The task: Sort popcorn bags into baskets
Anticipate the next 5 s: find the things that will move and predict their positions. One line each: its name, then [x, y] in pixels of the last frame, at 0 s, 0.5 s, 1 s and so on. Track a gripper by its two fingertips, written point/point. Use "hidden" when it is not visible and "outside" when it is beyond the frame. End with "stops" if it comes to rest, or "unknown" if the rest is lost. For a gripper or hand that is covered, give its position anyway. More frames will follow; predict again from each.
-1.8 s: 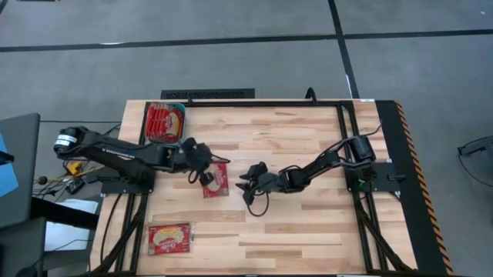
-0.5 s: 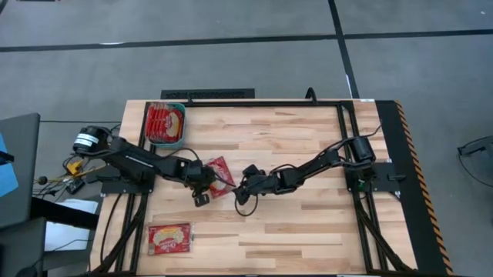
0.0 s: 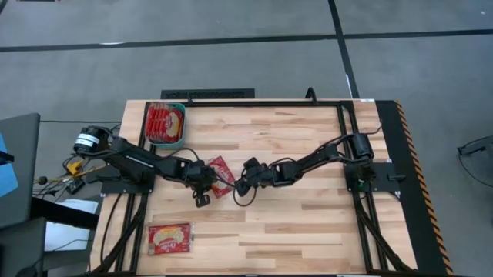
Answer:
red popcorn bag: [219, 178] [216, 178] [221, 180] [227, 182] [228, 184] [224, 187] [215, 159] [197, 133] [173, 120] stops
robot's left gripper: [212, 189]/[212, 189] [212, 188]/[212, 188] [212, 188]/[212, 188] [206, 178]/[206, 179] [207, 166]/[208, 178] [218, 170]/[219, 180] [217, 163]/[217, 163] [173, 121]/[173, 122] [162, 123]/[162, 123] [166, 123]/[167, 123] [166, 124]/[169, 125]
robot's right gripper: [234, 183]/[243, 177] [226, 189]/[233, 184] [227, 189]/[227, 189] [238, 184]/[238, 183] [240, 182]/[240, 182] [237, 185]/[237, 185] [236, 175]/[237, 172] [247, 168]/[252, 161] stops

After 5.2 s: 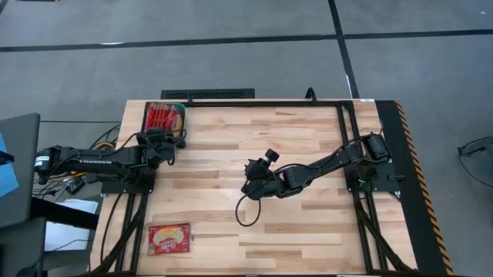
red popcorn bag: [170, 239] [170, 239] [170, 239] [170, 239] [173, 239] [204, 196] [213, 175] [217, 181] [222, 185] [231, 192] [241, 198]
robot's left gripper: [168, 125]/[173, 126] [184, 128]/[190, 133] [189, 202]/[188, 209] [178, 218]/[177, 226] [179, 226]/[178, 230] [202, 187]/[202, 187] [205, 170]/[205, 170] [209, 172]/[209, 172] [213, 179]/[213, 179] [225, 177]/[225, 188] [246, 188]/[242, 200]
robot's right gripper: [245, 165]/[249, 160] [247, 171]/[251, 165] [231, 195]/[234, 188] [231, 193]/[234, 187] [232, 193]/[234, 187] [242, 190]/[246, 184] [232, 197]/[240, 184] [221, 202]/[225, 187] [226, 188]/[226, 187] [245, 202]/[245, 201] [247, 204]/[247, 203]

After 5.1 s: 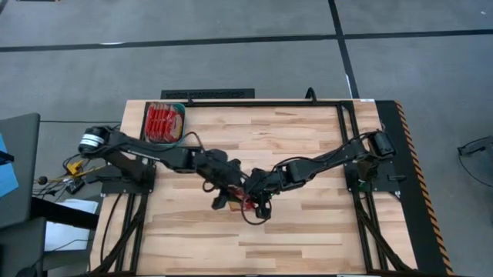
red popcorn bag: [243, 199] [241, 195] [231, 171] [198, 134] [178, 116] [177, 117] [178, 120] [178, 123] stops
robot's left gripper: [247, 191]/[243, 201] [244, 190]/[244, 190] [232, 173]/[232, 174] [189, 123]/[189, 123] [172, 110]/[172, 110] [170, 108]/[170, 108] [179, 117]/[183, 120] [171, 110]/[180, 113] [176, 107]/[182, 111] [182, 110]/[187, 114] [181, 114]/[181, 114]
robot's right gripper: [247, 203]/[247, 202] [247, 203]/[247, 198] [250, 198]/[253, 186] [247, 182]/[251, 172] [244, 156]/[248, 148] [244, 150]/[248, 143] stops

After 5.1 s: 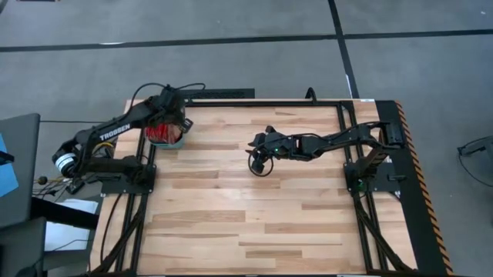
robot's left gripper: [179, 113]/[179, 113] [178, 104]/[178, 104] [178, 106]/[185, 111] [177, 118]/[181, 122] [178, 109]/[179, 109] [181, 116]/[181, 117] [174, 125]/[175, 126] [168, 122]/[169, 123] [175, 124]/[178, 125] [163, 113]/[177, 119] [176, 109]/[185, 115]
robot's right gripper: [245, 152]/[248, 145] [247, 152]/[249, 146] [247, 150]/[249, 144] [250, 153]/[253, 146] [250, 152]/[253, 147] [253, 154]/[256, 149] [255, 156]/[258, 151] [255, 155]/[257, 150] [253, 157]/[255, 151] [252, 156]/[255, 150] [244, 152]/[245, 147]

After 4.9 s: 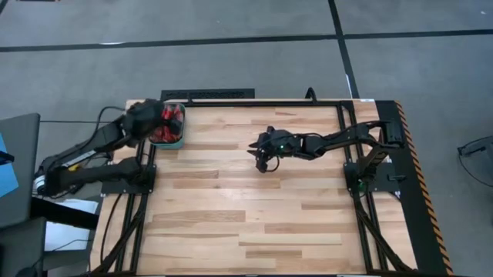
robot's left gripper: [166, 106]/[178, 112] [204, 131]/[205, 135] [189, 140]/[189, 140] [195, 147]/[195, 147] [194, 148]/[194, 148] [192, 149]/[192, 149] [192, 149]/[192, 149] [193, 153]/[193, 153] [196, 159]/[196, 159] [188, 140]/[188, 140] [189, 139]/[189, 139]
robot's right gripper: [247, 151]/[249, 146] [248, 146]/[248, 144] [289, 137]/[289, 135] [313, 144]/[312, 143] [313, 149]/[313, 149] [314, 151]/[314, 150] [311, 159]/[310, 157] [309, 154]/[309, 152] stops

